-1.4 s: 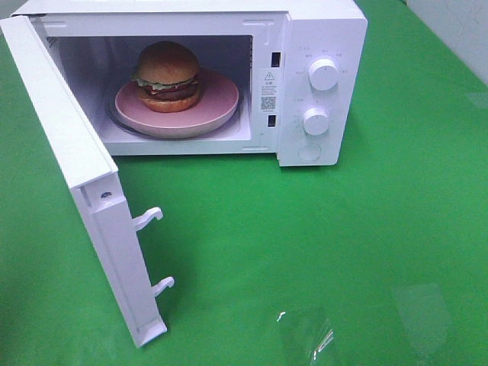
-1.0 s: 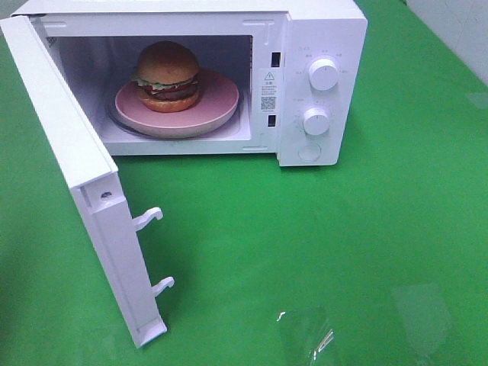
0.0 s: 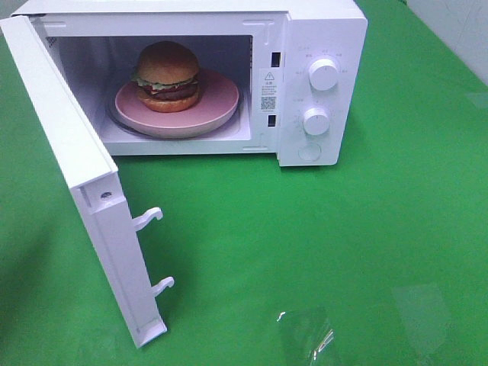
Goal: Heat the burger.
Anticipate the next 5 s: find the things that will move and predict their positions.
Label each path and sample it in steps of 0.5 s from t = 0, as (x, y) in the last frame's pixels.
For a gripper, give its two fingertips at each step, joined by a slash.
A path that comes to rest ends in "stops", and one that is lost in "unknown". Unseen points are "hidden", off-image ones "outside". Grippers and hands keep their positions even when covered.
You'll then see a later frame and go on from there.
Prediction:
white microwave door: (81, 166) (81, 166) (90, 163) (126, 141) (148, 116) (156, 98) (156, 95) stops
left gripper: outside (17, 173)/(18, 128) (41, 171)/(43, 129) (91, 171)/(92, 131) (150, 152)/(145, 116) (206, 126)/(193, 95) (250, 116)/(234, 84) (260, 114)/(242, 81) (278, 137)/(254, 113) (258, 209)/(281, 172) (158, 236)/(199, 202)

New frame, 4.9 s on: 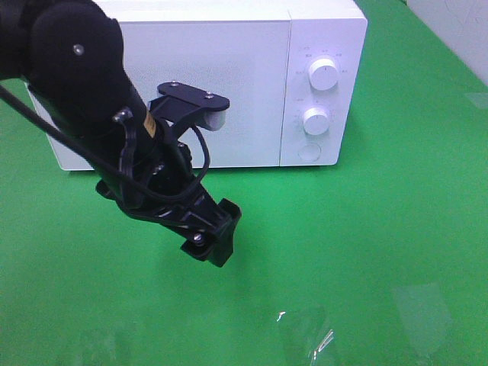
left gripper: (194, 250)/(233, 210) (17, 180)/(64, 169) outside outside outside outside outside outside outside outside outside

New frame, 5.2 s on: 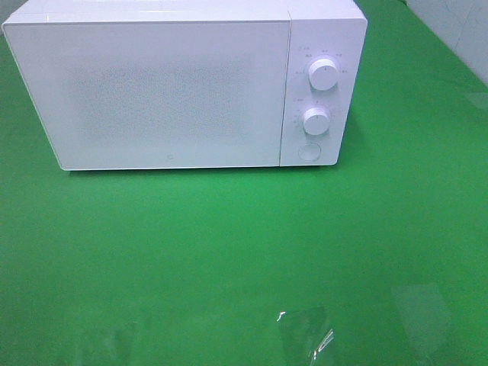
right gripper: outside outside outside (453, 57)/(477, 64) (398, 73)/(447, 83) (353, 110)/(410, 119) (324, 138)/(374, 144) (307, 127)/(351, 130) (300, 124)/(346, 127) (293, 121)/(340, 123) (290, 118)/(334, 120)

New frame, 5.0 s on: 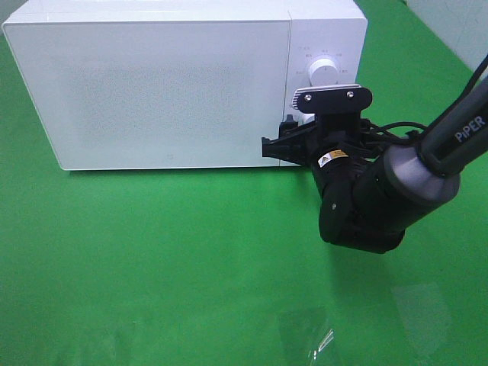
right gripper: (290, 118)/(334, 120) (302, 118)/(327, 120) (304, 114)/(326, 127) (311, 111)/(320, 130) (316, 109)/(314, 133) (315, 109)/(316, 133) (311, 108)/(314, 137) (297, 101)/(302, 156) (287, 93)/(295, 139) (269, 138)/(271, 103) (303, 195)/(299, 145)

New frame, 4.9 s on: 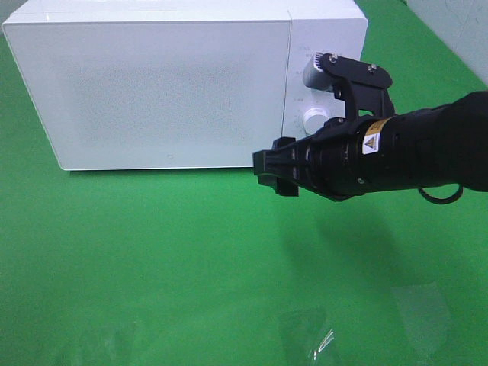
right gripper: (281, 189)/(281, 143) (393, 217)/(371, 154) (479, 238)/(444, 206) outside outside outside outside outside outside outside (468, 96)/(464, 64)

